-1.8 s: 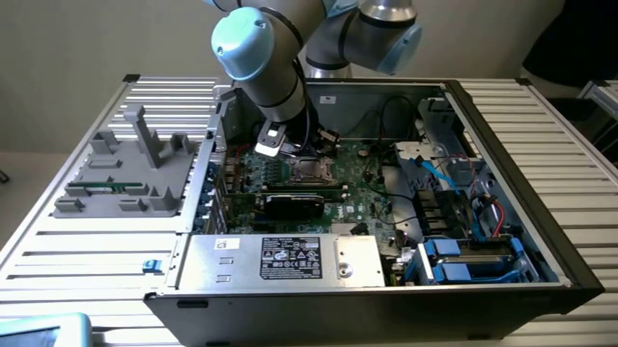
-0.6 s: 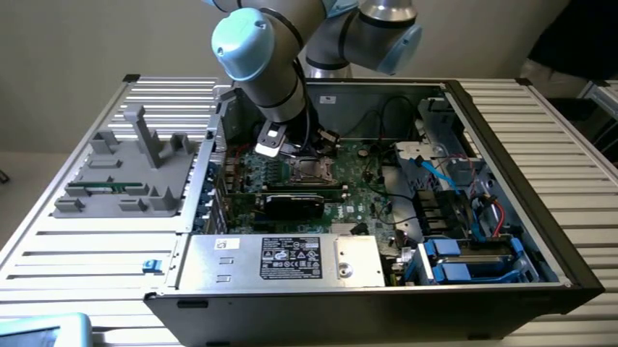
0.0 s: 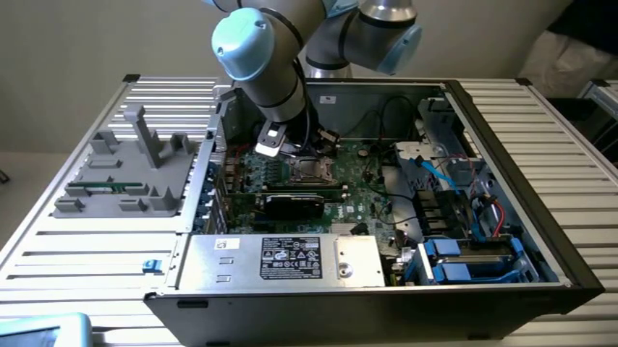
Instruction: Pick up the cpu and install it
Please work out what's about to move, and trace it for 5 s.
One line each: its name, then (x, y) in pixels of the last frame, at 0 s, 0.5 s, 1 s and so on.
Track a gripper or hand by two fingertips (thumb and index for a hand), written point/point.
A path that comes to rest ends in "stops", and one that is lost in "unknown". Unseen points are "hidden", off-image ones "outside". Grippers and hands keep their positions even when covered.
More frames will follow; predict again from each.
human hand on the left: outside outside outside outside outside outside outside (482, 60)/(475, 67) (410, 70)/(403, 76) outside outside
human hand on the right: outside outside outside outside outside outside outside (585, 52)/(587, 59) (488, 25)/(488, 33) (191, 76)/(197, 84) outside
gripper: (319, 155)/(320, 155) (319, 154)/(320, 154) (319, 152)/(320, 153) (319, 146)/(320, 146) (319, 137)/(320, 138) (317, 133)/(318, 134) (310, 135)/(311, 135) (307, 136)/(307, 137) (307, 135)/(307, 135) (304, 135)/(305, 135) (299, 136)/(300, 137)

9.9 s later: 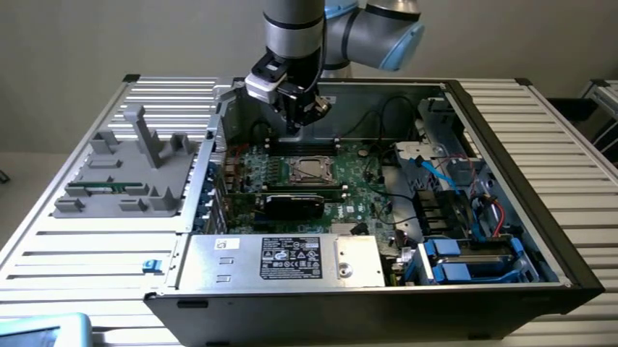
gripper: (293, 133)/(293, 133) (293, 133)/(294, 134) (291, 134)/(292, 134) (290, 134)/(291, 134) (290, 137)/(291, 137) (290, 142)/(291, 142) (291, 145)/(292, 145) (293, 145)/(293, 145) (293, 146)/(294, 146) (293, 150)/(294, 150) (294, 154)/(294, 154)

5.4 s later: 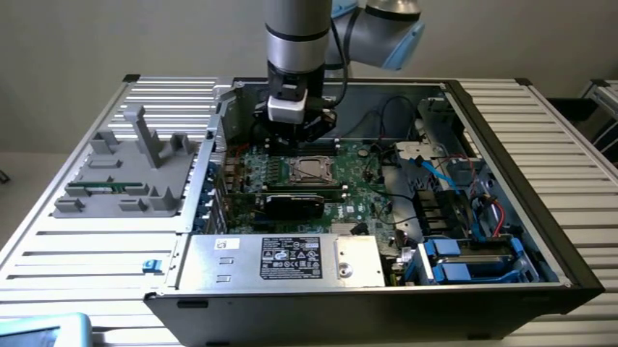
gripper: (294, 154)/(295, 154) (294, 151)/(294, 151) (294, 149)/(294, 149) (294, 148)/(294, 148) (294, 149)/(294, 149) (294, 153)/(295, 153) (294, 155)/(295, 156) (294, 159)/(295, 159) (294, 163)/(295, 163) (293, 167)/(294, 167) (291, 168)/(292, 168)

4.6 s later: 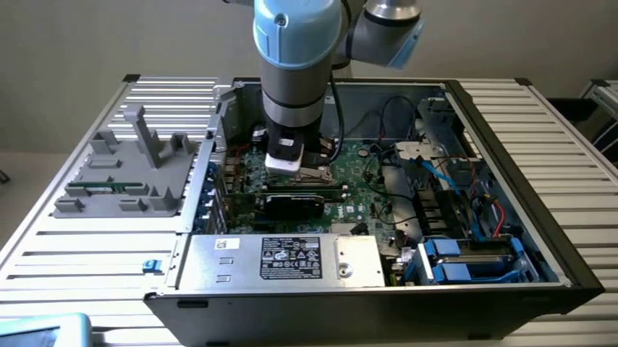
gripper: (292, 167)/(293, 167) (291, 168)/(292, 169) (289, 170)/(290, 170) (288, 172)/(289, 172) (288, 173)/(288, 173) (287, 175)/(287, 175) (286, 177)/(286, 178) stops

